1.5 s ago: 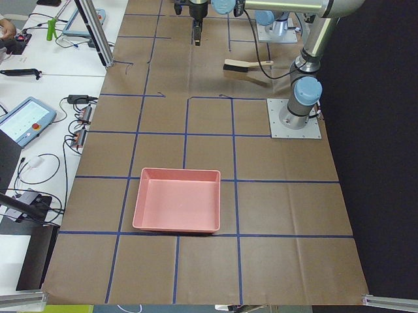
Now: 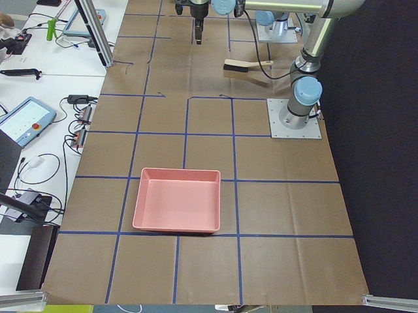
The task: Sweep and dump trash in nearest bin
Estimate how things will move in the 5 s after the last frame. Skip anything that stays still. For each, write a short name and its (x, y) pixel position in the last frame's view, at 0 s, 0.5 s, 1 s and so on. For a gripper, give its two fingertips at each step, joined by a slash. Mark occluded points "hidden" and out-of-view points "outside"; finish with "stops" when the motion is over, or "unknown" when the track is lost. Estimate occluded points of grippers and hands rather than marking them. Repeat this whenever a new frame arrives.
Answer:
beige dustpan: hidden hidden hidden hidden hidden hidden (163, 17) (164, 35) (164, 50) (162, 56) (163, 58)
robot's left gripper: (199, 45)/(200, 33) (199, 45)/(200, 33) (199, 45)/(200, 33) (199, 45)/(200, 32) (199, 45)/(200, 32) (200, 44)/(201, 32) (203, 43)/(203, 31) (205, 42)/(206, 30) (207, 38)/(207, 26) (209, 39)/(209, 27) (214, 41)/(214, 29)
robot's right gripper: outside outside outside outside outside (182, 0)/outside (183, 20)/(182, 17) (185, 37)/(185, 34) (182, 55)/(182, 52) (181, 63)/(181, 59) (182, 62)/(182, 58)

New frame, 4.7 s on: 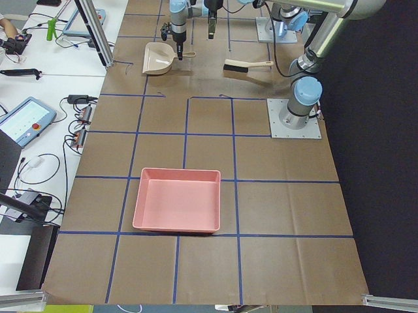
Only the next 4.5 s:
robot's left gripper: (211, 39)/(211, 27) (215, 41)/(215, 29) (215, 43)/(215, 31) (216, 45)/(217, 34) (218, 46)/(218, 34) (216, 45)/(217, 33) (214, 51)/(214, 39) (213, 53)/(214, 41) (210, 57)/(211, 44) (210, 55)/(211, 43)
robot's right gripper: (180, 63)/(181, 59) (184, 61)/(184, 58) (185, 62)/(185, 58) (183, 62)/(184, 57) (182, 56)/(182, 47) (188, 26)/(188, 18) (200, 3)/outside outside stops

